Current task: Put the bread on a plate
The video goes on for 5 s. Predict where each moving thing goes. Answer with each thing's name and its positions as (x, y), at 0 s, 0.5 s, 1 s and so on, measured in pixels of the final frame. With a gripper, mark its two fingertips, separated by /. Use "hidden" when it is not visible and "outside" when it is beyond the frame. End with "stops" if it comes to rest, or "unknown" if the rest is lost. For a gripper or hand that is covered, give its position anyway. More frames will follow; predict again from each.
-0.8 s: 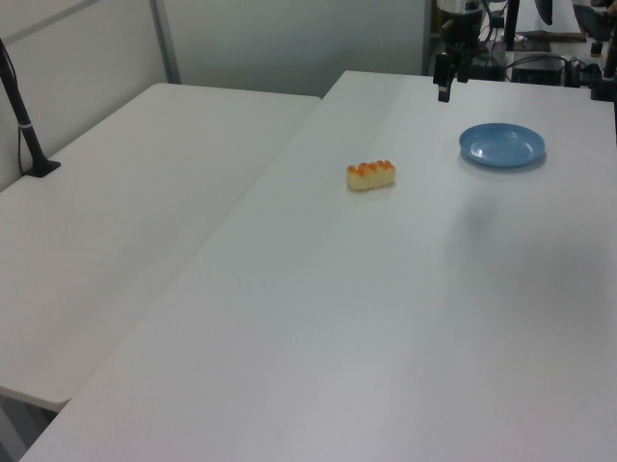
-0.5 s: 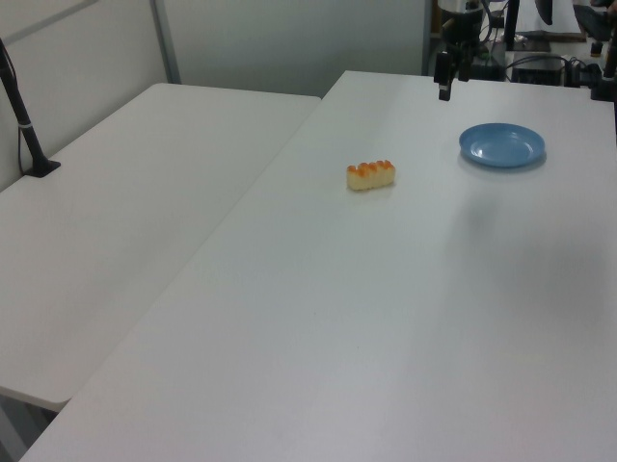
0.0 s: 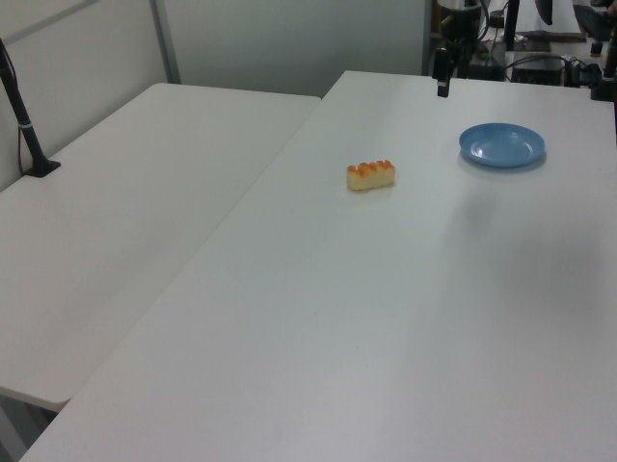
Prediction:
small bread loaf: (371, 175) (371, 175) (371, 175) (371, 175) (371, 175) (369, 175) (362, 169) (360, 151) (407, 114) (464, 104) (493, 121)
gripper: (462, 79)/(444, 96) (452, 79)/(437, 97) (421, 99)/(415, 118) (396, 123)/(392, 145) (386, 147)/(382, 171) (372, 168)/(370, 190) (366, 167)/(365, 179) (361, 148)/(360, 158) (414, 99)/(413, 107) (469, 97)/(469, 105) (503, 113)/(503, 122)

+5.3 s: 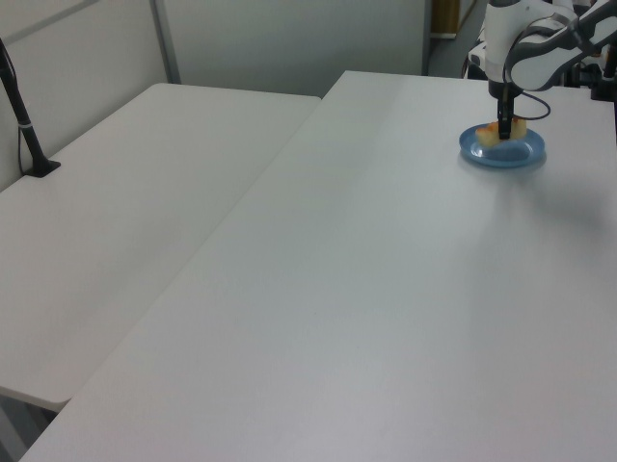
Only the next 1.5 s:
small bread loaf: (501, 133) (505, 145) stops
gripper: (505, 125)/(504, 137) (506, 107)/(500, 133) (501, 74)/(485, 97) (487, 61)/(467, 78)

